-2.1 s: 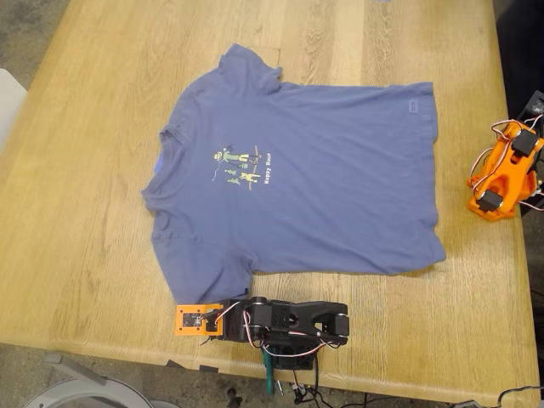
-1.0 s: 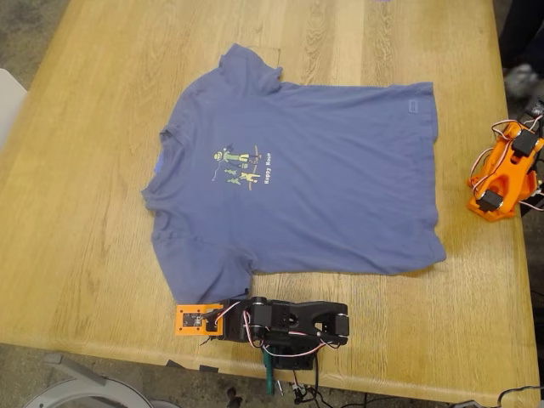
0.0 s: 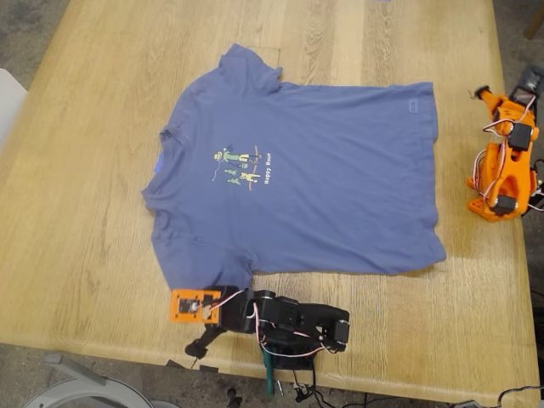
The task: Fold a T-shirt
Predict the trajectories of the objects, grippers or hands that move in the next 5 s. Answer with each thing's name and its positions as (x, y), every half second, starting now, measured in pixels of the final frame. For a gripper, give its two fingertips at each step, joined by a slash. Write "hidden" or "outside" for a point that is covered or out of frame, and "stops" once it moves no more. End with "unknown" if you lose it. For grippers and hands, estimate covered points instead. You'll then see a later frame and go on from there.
left gripper: (192, 352)/(199, 313) (187, 320)/(204, 282) (179, 284)/(196, 251) (171, 248)/(188, 219) (163, 212)/(180, 188) (150, 218)/(167, 193) (147, 225)/(165, 201) (152, 218)/(164, 202) (159, 206)/(164, 200) (163, 204)/(168, 198) (168, 202)/(173, 196)
right gripper: (480, 92)/(505, 99) (450, 88)/(480, 80) (420, 115)/(441, 101) (391, 143)/(401, 122) (361, 170)/(362, 143) (359, 178)/(359, 152) (354, 191)/(355, 165) (349, 196)/(350, 172) (344, 200)/(345, 177) (333, 206)/(334, 183) (327, 207)/(330, 184)

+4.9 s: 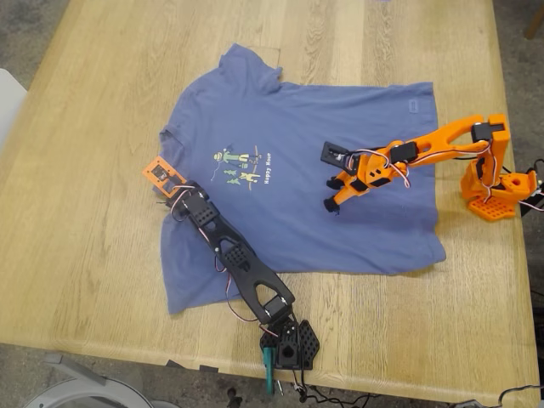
blue T-shirt: (287, 178) (287, 178) (289, 178) (289, 178) (289, 177) (289, 176) (297, 171) (306, 160) (320, 151) (324, 148) (324, 147)
left gripper: (167, 202)/(173, 196) (171, 202)/(176, 196) (180, 196)/(185, 191) (186, 186)/(191, 181) (201, 170)/(207, 166) (201, 167)/(207, 163) (231, 154)/(237, 151) (266, 147)/(273, 146) (331, 149)/(338, 150) (359, 160)/(366, 162) (375, 172)/(382, 175)
right gripper: (328, 206)/(332, 183) (320, 212)/(322, 190) (317, 218)/(318, 195) (306, 218)/(308, 196) (295, 218)/(298, 196) (291, 208)/(293, 198) (290, 200)/(291, 194) (298, 173)/(298, 166) (315, 139)/(314, 133) (320, 131)/(319, 125) (320, 130)/(320, 124)

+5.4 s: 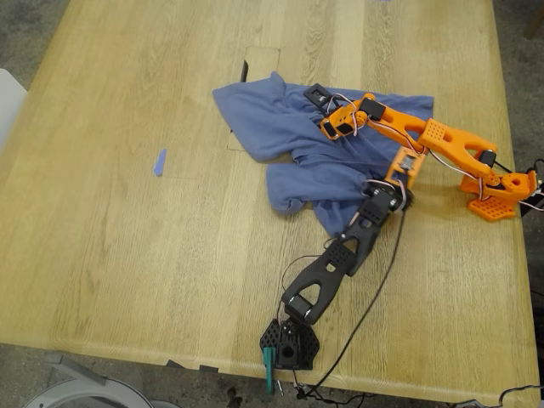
blue T-shirt: (325, 145) (325, 145) (325, 145) (324, 145) (323, 144) (322, 142) (321, 140) (320, 136) (318, 132) (317, 128) (327, 121)
left gripper: (388, 182)/(394, 186) (366, 184)/(394, 192) (366, 181)/(389, 189) (371, 178)/(384, 183) (369, 173)/(376, 177) (357, 165)/(364, 169) (345, 158)/(352, 161) (336, 145)/(343, 147) (329, 130)/(336, 132) (321, 115)/(329, 118) (326, 106)/(334, 109)
right gripper: (321, 128)/(320, 122) (321, 128)/(320, 122) (321, 128)/(320, 122) (321, 128)/(320, 122) (321, 126)/(320, 120) (319, 121)/(318, 115) (317, 117)/(317, 111) (324, 101)/(324, 94) (333, 82)/(334, 75) (342, 63)/(343, 57) (359, 40)/(360, 34)

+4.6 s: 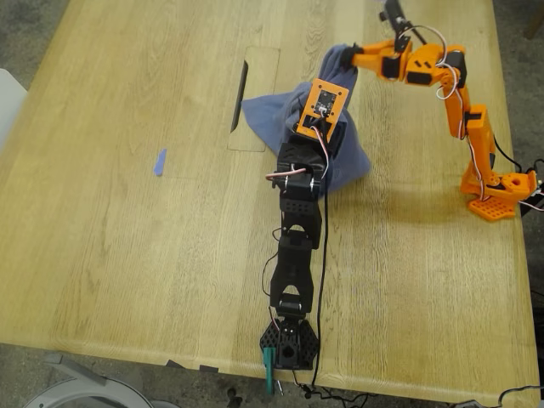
blue T-shirt: (316, 127) (329, 120) (343, 112) (367, 107) (391, 102) (433, 113) (430, 128) (403, 132) (390, 142) (380, 157) (368, 165)
left gripper: (320, 112)/(327, 115) (328, 105)/(336, 108) (336, 98)/(345, 101) (356, 93)/(373, 104) (376, 88)/(402, 108) (425, 106)/(452, 132) (421, 137)/(448, 161) (377, 147)/(404, 163) (353, 150)/(377, 162) (335, 154)/(354, 162) (313, 158)/(326, 161)
right gripper: (344, 59)/(345, 53) (362, 36)/(364, 29) (380, 12)/(382, 5) (415, 7)/(418, 3) (449, 2)/(453, 1) (478, 1)/(482, 0) (465, 19)/(469, 13) (437, 39)/(440, 32) (423, 58)/(424, 51) (407, 81)/(408, 74) (382, 101)/(383, 94)

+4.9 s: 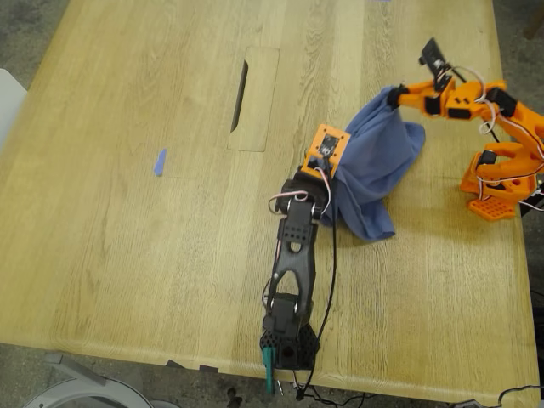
blue T-shirt: (371, 166) (359, 164) (346, 163) (331, 162) (323, 159) (325, 158) (333, 161) (337, 167) (337, 177) (337, 182) (337, 183)
left gripper: (319, 156)/(332, 160) (291, 166)/(303, 167) (268, 170)/(281, 169) (247, 172)/(260, 170) (236, 172)/(250, 170) (257, 174)/(269, 174) (292, 182)/(304, 184) (308, 202)/(320, 206) (318, 223)/(332, 228) (291, 233)/(330, 241) (287, 244)/(335, 257)
right gripper: (390, 100)/(391, 94) (350, 103)/(351, 96) (323, 102)/(324, 95) (299, 100)/(300, 93) (291, 95)/(292, 88) (311, 93)/(310, 86) (343, 97)/(341, 91) (371, 109)/(366, 104) (399, 139)/(395, 133) (398, 150)/(395, 144) (399, 151)/(396, 145)

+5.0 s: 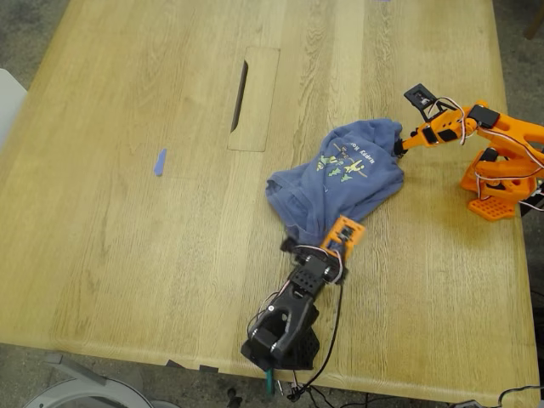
left gripper: (287, 244)/(335, 257) (288, 232)/(331, 241) (307, 197)/(318, 199) (296, 195)/(304, 196) (293, 197)/(301, 197) (308, 203)/(316, 205) (318, 214)/(327, 217) (321, 232)/(330, 236) (324, 251)/(332, 255) (312, 258)/(320, 261) (261, 266)/(267, 264)
right gripper: (399, 151)/(396, 145) (390, 149)/(387, 143) (367, 155)/(365, 148) (367, 169)/(364, 162) (386, 160)/(384, 154) (362, 160)/(360, 153) (350, 154)/(349, 147) (358, 141)/(357, 134) (367, 128)/(366, 121) (395, 106)/(396, 99) (447, 103)/(448, 97)

